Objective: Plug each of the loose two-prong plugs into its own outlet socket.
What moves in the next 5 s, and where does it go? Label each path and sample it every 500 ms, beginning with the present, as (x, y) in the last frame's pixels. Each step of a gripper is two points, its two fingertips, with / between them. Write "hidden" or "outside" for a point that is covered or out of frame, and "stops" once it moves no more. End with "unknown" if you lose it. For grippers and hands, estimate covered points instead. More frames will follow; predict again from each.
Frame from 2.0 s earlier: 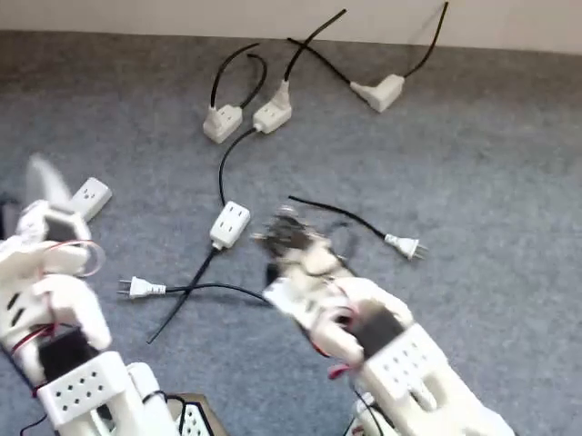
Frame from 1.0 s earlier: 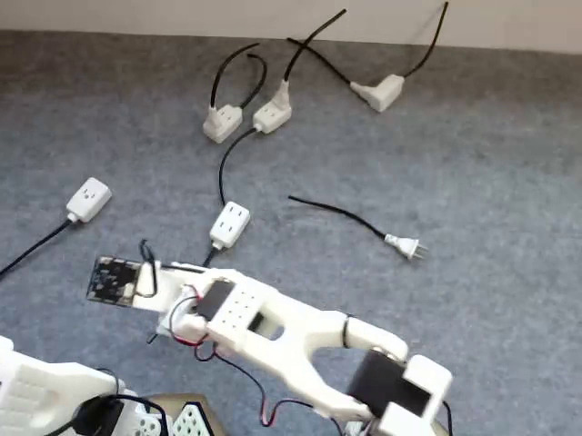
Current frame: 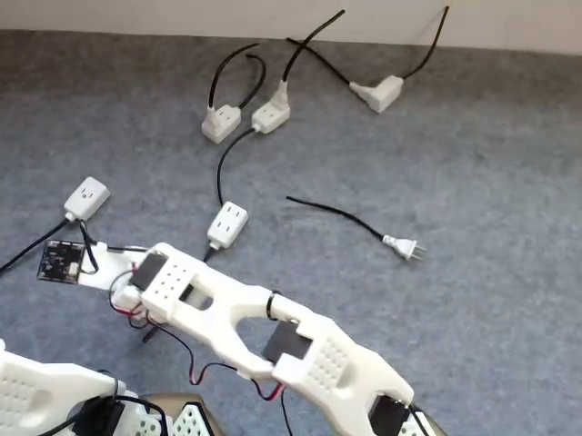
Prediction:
white two-prong plug with black cord: hidden hidden hidden (268, 221) (277, 211) (276, 204) hidden hidden hidden (293, 203) hidden
left gripper: outside outside outside outside (152, 67)/(195, 49) (224, 89)/(264, 77) (239, 98)/(281, 89) (245, 102)/(288, 94) (231, 111)/(270, 105) (224, 118)/(262, 111) (227, 118)/(266, 113)
right gripper: (139, 295)/(145, 279) (174, 274)/(188, 249) (209, 254)/(230, 219) (245, 236)/(272, 196) (257, 223)/(284, 191) (258, 218)/(283, 187) (258, 229)/(282, 200) (259, 234)/(283, 206) (269, 221)/(293, 193) (273, 210)/(298, 183) (270, 205)/(295, 180)

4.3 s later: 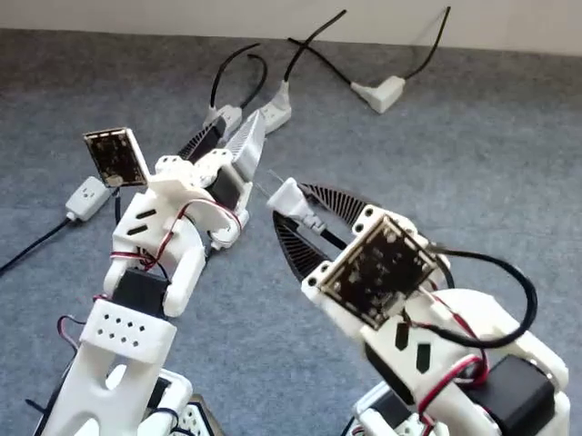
left gripper: (223, 117)/(260, 111) (226, 118)/(264, 112) (228, 119)/(268, 113) (231, 120)/(272, 114) (233, 126)/(273, 120) (237, 131)/(276, 124) (188, 138)/(223, 125) (125, 145)/(157, 124) (62, 153)/(90, 124) (98, 147)/(151, 154) (175, 196)/(214, 200)
right gripper: (275, 213)/(299, 184) (272, 207)/(296, 181) (269, 202)/(293, 178) (266, 196)/(290, 174) (268, 199)/(292, 177) (272, 203)/(296, 181) (272, 188)/(295, 168) (270, 166)/(294, 150) (269, 145)/(292, 133) (362, 102)/(387, 94) (362, 102)/(387, 94)

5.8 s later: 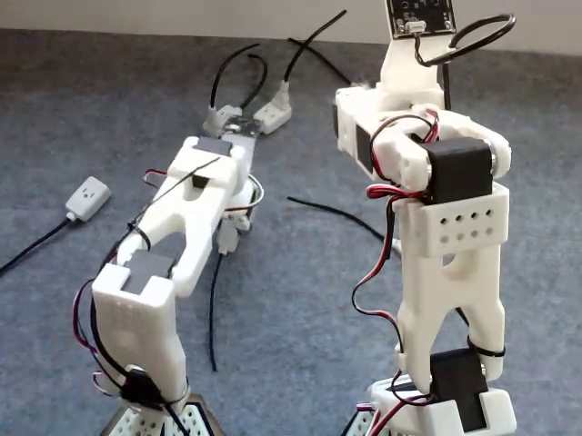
white outlet socket with black cord: (228, 233) (279, 226) (278, 208) (278, 191) (279, 191) (284, 209) (277, 214) (267, 218) (255, 223) stops
left gripper: (219, 226)/(242, 228) (269, 220)/(291, 220) (268, 203)/(289, 201) (266, 187)/(288, 181) (267, 187)/(289, 181) (270, 204)/(300, 197) (254, 178)/(290, 171) (240, 188)/(300, 180) (164, 164)/(220, 154) (82, 141)/(137, 127) (76, 159)/(132, 144)
right gripper: (362, 102)/(387, 94) (366, 101)/(390, 93) (380, 97)/(404, 89) (394, 92)/(418, 86) (402, 90)/(426, 84) (402, 90)/(426, 84) (408, 90)/(433, 84) (415, 90)/(439, 84) (386, 104)/(410, 96) (331, 137)/(353, 127) (299, 167)/(319, 157)

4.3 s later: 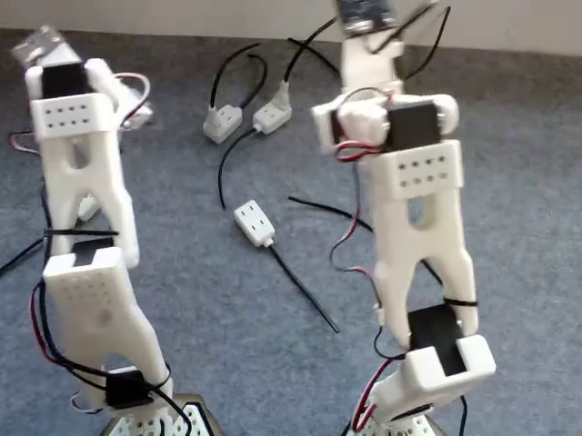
left gripper: (84, 134)/(138, 121) (78, 152)/(134, 137) (73, 169)/(130, 154) (68, 186)/(125, 171) (68, 186)/(125, 171) (68, 186)/(125, 171) (110, 158)/(164, 145) (156, 126)/(206, 118) (182, 112)/(228, 106) (207, 98)/(251, 95) (229, 90)/(269, 88)
right gripper: (344, 124)/(366, 114) (312, 155)/(333, 145) (280, 185)/(299, 175) (248, 215)/(266, 205) (248, 221)/(265, 211) (245, 203)/(263, 193) (256, 161)/(273, 148) (266, 125)/(285, 109) (266, 130)/(285, 114) (266, 134)/(285, 118) (267, 138)/(285, 122)

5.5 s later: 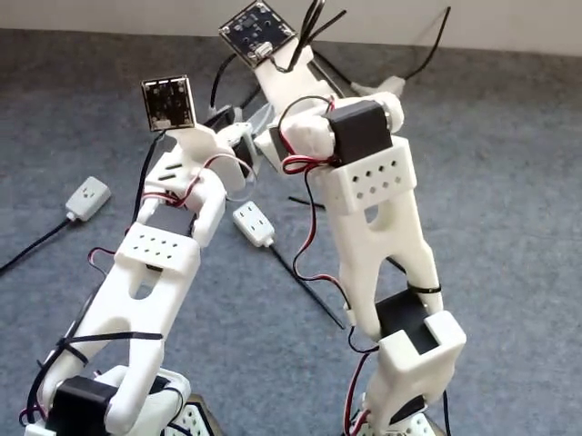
left gripper: (235, 107)/(272, 104) (181, 143)/(216, 139) (127, 179)/(160, 175) (97, 198)/(126, 194) (87, 203)/(114, 200) (95, 202)/(124, 199) stops
right gripper: (267, 139)/(286, 123) (263, 168)/(281, 154) (258, 197)/(276, 185) (256, 210)/(274, 200) (255, 211)/(272, 201) (250, 209)/(267, 199) (249, 213)/(266, 203) (243, 217)/(261, 207) (240, 220)/(257, 209) (241, 220)/(258, 209) (244, 215)/(261, 204)

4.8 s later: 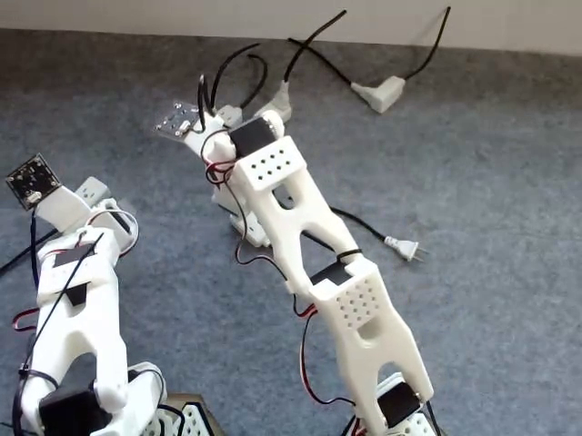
white outlet socket with black cord: (251, 228) (251, 228) (251, 228) (249, 228) (248, 228) (246, 227) (248, 229) hidden hidden hidden (372, 190)
right gripper: (243, 218)/(260, 207) (245, 211)/(262, 200) (246, 213)/(263, 202) (243, 218)/(260, 207) (242, 219)/(260, 208) (239, 220)/(257, 209) (241, 222)/(258, 211) (248, 230)/(265, 219) (259, 229)/(276, 219) (288, 215)/(306, 206) (365, 183)/(383, 178)

